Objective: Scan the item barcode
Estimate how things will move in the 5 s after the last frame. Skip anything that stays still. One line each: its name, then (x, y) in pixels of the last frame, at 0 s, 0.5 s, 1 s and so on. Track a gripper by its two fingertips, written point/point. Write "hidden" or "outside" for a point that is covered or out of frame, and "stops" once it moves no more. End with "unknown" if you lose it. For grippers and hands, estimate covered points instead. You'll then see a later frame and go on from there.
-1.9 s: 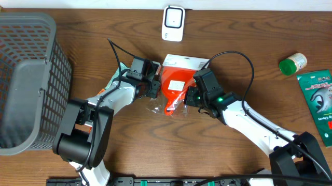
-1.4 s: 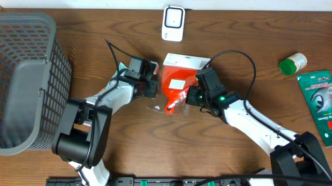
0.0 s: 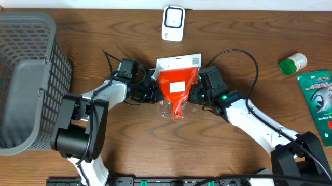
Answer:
red dustpan in clear bag: (178, 86) (178, 85) (179, 85) (179, 85) (179, 85) (179, 85) (179, 85) (179, 85) (181, 84) (183, 83) (184, 82)
robot's left gripper: (164, 98)/(164, 98) (165, 89)/(165, 89) (152, 96)/(163, 97) (154, 102)/(165, 102) (162, 105)/(170, 104) (157, 101)/(164, 99) (152, 99)/(159, 95) (164, 101)/(170, 98) (170, 103)/(170, 103) (169, 97)/(170, 97) (169, 93)/(169, 93)
robot's right gripper: (192, 92)/(192, 92) (189, 91)/(189, 91) (195, 90)/(195, 90) stops

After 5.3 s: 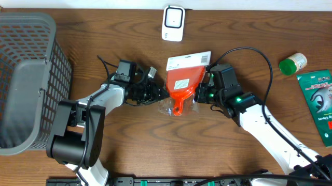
robot's left gripper: (163, 98)/(169, 95) (159, 98)/(169, 95) (166, 94)/(174, 90) (166, 94)/(174, 90) (166, 94)/(174, 90) (166, 94)/(174, 89) (166, 94)/(174, 89) (166, 94)/(174, 89) (167, 89)/(175, 84) (167, 88)/(175, 84) (171, 86)/(180, 83)
robot's right gripper: (196, 90)/(196, 90) (196, 90)/(196, 90) (197, 88)/(197, 88) (209, 91)/(218, 94) (206, 92)/(221, 100) (201, 90)/(214, 97) (198, 87)/(205, 91) (200, 93)/(200, 93) stops

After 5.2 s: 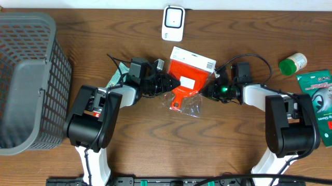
red dustpan in clear bag: (188, 81) (188, 80) (189, 78) (192, 76) (188, 74) (181, 68) (177, 66) (177, 66) (176, 65) (173, 62) (174, 63)
robot's left gripper: (173, 86)/(180, 84) (175, 83)/(178, 82) (175, 82)/(178, 81) (179, 81)/(181, 80) (173, 78)/(174, 77) (169, 71)/(170, 70) (167, 70)/(167, 70) stops
robot's right gripper: (200, 92)/(200, 92) (200, 92)/(200, 92) (199, 91)/(199, 91) (202, 87)/(202, 87) (205, 89)/(205, 89) (209, 93)/(209, 93) (213, 92)/(213, 92) (201, 80)/(215, 89) (191, 68)/(199, 81) (187, 72)/(190, 78) (184, 66)/(189, 75)

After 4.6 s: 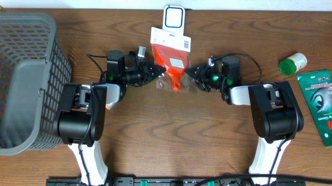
red dustpan in clear bag: (172, 61) (174, 63) (174, 64) (174, 65) (174, 71) (172, 78) (175, 82) stops
robot's left gripper: (165, 70)/(165, 70) (166, 71)/(167, 71) (167, 73)/(168, 72) (168, 73)/(168, 73) (168, 82)/(168, 82) (169, 91)/(169, 91) stops
robot's right gripper: (186, 71)/(189, 78) (184, 66)/(189, 76) (186, 65)/(191, 75) (190, 61)/(195, 72) (186, 64)/(191, 76) (186, 75)/(190, 85) (185, 82)/(189, 91) (188, 77)/(189, 88) (192, 89)/(193, 100) (185, 90)/(188, 101) (180, 84)/(184, 96)

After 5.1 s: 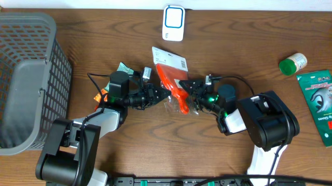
red dustpan in clear bag: (174, 81) (175, 80) (180, 79) (184, 83) (184, 84) (183, 84) stops
robot's left gripper: (171, 93)/(171, 93) (170, 93)/(171, 93) (172, 84)/(172, 84) (171, 86)/(171, 86) (159, 101)/(167, 95) (155, 101)/(165, 95) (157, 98)/(166, 92) (157, 98)/(166, 92) (159, 97)/(169, 92) (165, 92)/(174, 86) (166, 92)/(175, 86)
robot's right gripper: (181, 84)/(185, 95) (184, 83)/(187, 94) (209, 78)/(210, 91) (217, 83)/(217, 95) (212, 89)/(212, 98) (201, 84)/(203, 94) (202, 88)/(203, 91) stops

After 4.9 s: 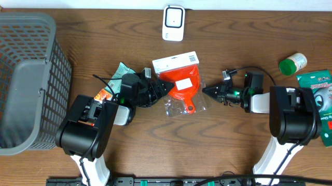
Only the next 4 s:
red dustpan in clear bag: (181, 84) (182, 83) (182, 83) (183, 82) (184, 82) (186, 83) (188, 83) stops
robot's left gripper: (165, 92)/(174, 86) (171, 95)/(180, 90) (171, 94)/(180, 89) (171, 93)/(177, 90) (171, 93)/(176, 90) (172, 93)/(173, 93) (173, 92)/(173, 92) (175, 91)/(175, 91) (175, 92)/(176, 91)
robot's right gripper: (203, 90)/(203, 90) (204, 85)/(204, 85) (204, 85)/(204, 85) (203, 96)/(205, 100) (201, 98)/(206, 105) (202, 102)/(208, 107) (207, 109)/(217, 115) (205, 114)/(215, 120) (205, 109)/(213, 118)

